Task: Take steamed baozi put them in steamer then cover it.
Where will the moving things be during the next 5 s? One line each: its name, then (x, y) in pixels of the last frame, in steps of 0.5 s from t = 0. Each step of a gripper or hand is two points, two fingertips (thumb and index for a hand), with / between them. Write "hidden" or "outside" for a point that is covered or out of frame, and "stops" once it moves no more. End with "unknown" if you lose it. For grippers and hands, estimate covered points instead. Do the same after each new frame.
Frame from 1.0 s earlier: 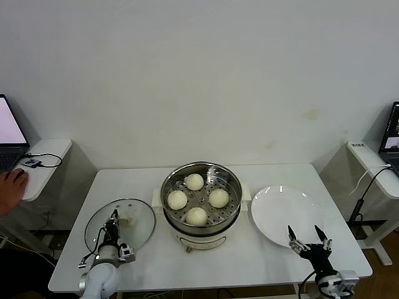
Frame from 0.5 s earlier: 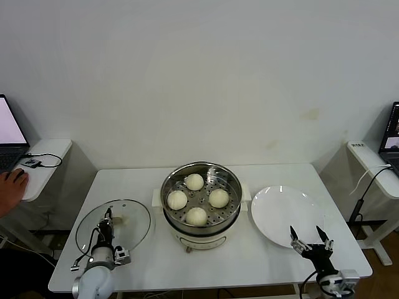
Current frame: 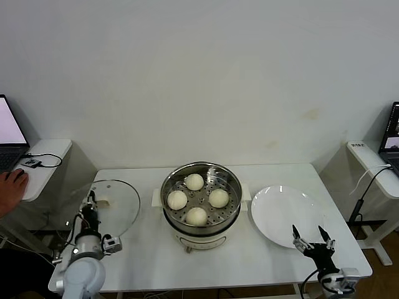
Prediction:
glass lid with cream handle: (98, 213) (109, 196) (152, 190) (187, 188) (199, 189) (201, 191) stops
human hand: (1, 181)/(6, 173) (1, 181)/(7, 173) (1, 181)/(7, 173) (1, 181)/(7, 173) (2, 180)/(9, 172) (3, 180)/(13, 170) (4, 180)/(16, 169) stops
robot's left gripper: (94, 192)/(94, 193) (98, 175)/(99, 177) (142, 168)/(143, 169) (180, 163)/(181, 165) (201, 162)/(201, 164) (201, 168)/(202, 169) (199, 170)/(199, 172) (200, 170)/(200, 172) (202, 172)/(202, 173) (203, 171)/(203, 175) (201, 164)/(202, 179)
robot's right gripper: (318, 227)/(293, 225) (320, 227)/(295, 225) (324, 229)/(299, 226) stops

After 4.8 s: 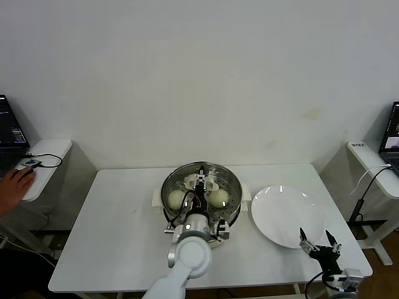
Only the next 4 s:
robot's left gripper: (202, 167)/(203, 177) (199, 163)/(201, 182) (192, 166)/(196, 186) (178, 168)/(185, 187) (130, 163)/(149, 180) (103, 207)/(131, 214) (98, 231)/(128, 234) (96, 238)/(126, 241) unknown
robot's right gripper: (325, 231)/(301, 228) (326, 231)/(302, 228) (325, 231)/(301, 228) (321, 232)/(297, 229) (310, 228)/(286, 228) (305, 228)/(281, 229) (300, 234)/(275, 236) (300, 233)/(275, 235) unknown

